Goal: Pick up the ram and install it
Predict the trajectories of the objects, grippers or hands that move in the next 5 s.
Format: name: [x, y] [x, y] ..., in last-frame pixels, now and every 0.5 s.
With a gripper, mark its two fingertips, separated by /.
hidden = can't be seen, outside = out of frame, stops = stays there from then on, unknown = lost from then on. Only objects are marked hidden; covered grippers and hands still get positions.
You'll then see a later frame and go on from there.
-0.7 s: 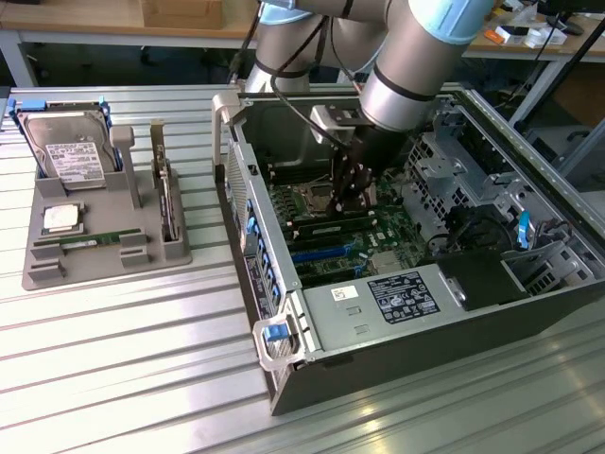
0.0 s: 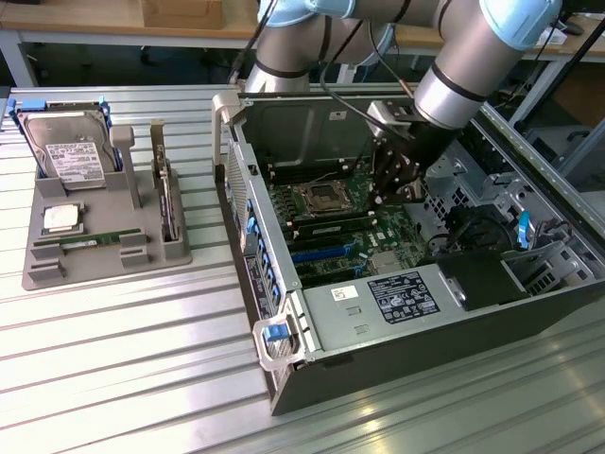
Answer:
gripper: [370, 206]/[370, 207] [391, 203]/[392, 203] [403, 189]/[403, 190] [415, 169]/[415, 169] [418, 162]/[419, 162] stops

